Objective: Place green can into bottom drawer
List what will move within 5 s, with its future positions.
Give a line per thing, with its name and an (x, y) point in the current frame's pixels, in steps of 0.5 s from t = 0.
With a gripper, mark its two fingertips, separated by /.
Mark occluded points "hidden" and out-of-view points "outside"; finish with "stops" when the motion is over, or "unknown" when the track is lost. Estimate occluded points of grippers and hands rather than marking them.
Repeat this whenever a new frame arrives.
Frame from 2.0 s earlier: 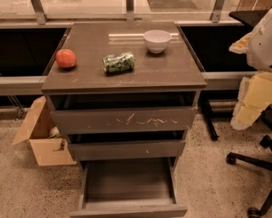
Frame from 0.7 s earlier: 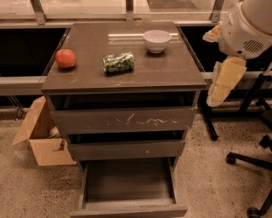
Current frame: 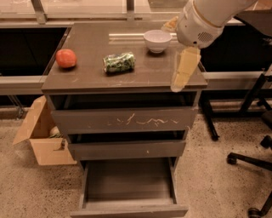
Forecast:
green can: (119, 63) (119, 63) (119, 63) (119, 63) (119, 63) (119, 63) (119, 63) (119, 66) (117, 66) (112, 58) (109, 56)
robot gripper: (176, 90)/(162, 29) (147, 86)/(136, 29) (127, 86)/(122, 34) (125, 85)/(118, 34) (120, 81)/(109, 34) (116, 80)/(109, 39) (111, 79)/(109, 44) (109, 76)/(108, 57) (108, 75)/(107, 57) (101, 67)/(100, 47) (97, 65)/(96, 45)

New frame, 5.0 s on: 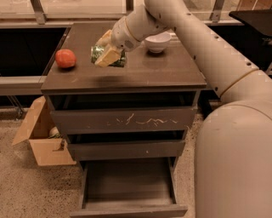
green can: (109, 56) (112, 59) (119, 65) (125, 89) (126, 113) (125, 128) (126, 138) (129, 165) (131, 178) (133, 185) (138, 185)
robot gripper: (97, 65)/(96, 45) (100, 68)/(99, 47) (105, 74)/(105, 51) (111, 98)/(112, 74) (113, 121)/(114, 99) (113, 136)/(114, 115) (114, 145)/(116, 125) (118, 171)/(120, 152) (120, 185)/(122, 166) (123, 190)/(125, 173) (128, 191)/(130, 174)

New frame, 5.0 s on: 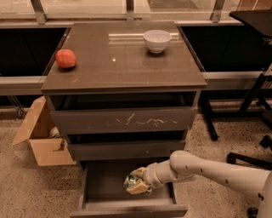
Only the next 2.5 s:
green can: (138, 185) (143, 186) (146, 185) (147, 184) (144, 183) (140, 182)
robot gripper: (128, 191)/(130, 174) (134, 191)/(136, 175) (137, 189)/(140, 175) (139, 188)/(142, 174) (141, 190)/(146, 170) (142, 194)/(148, 166)

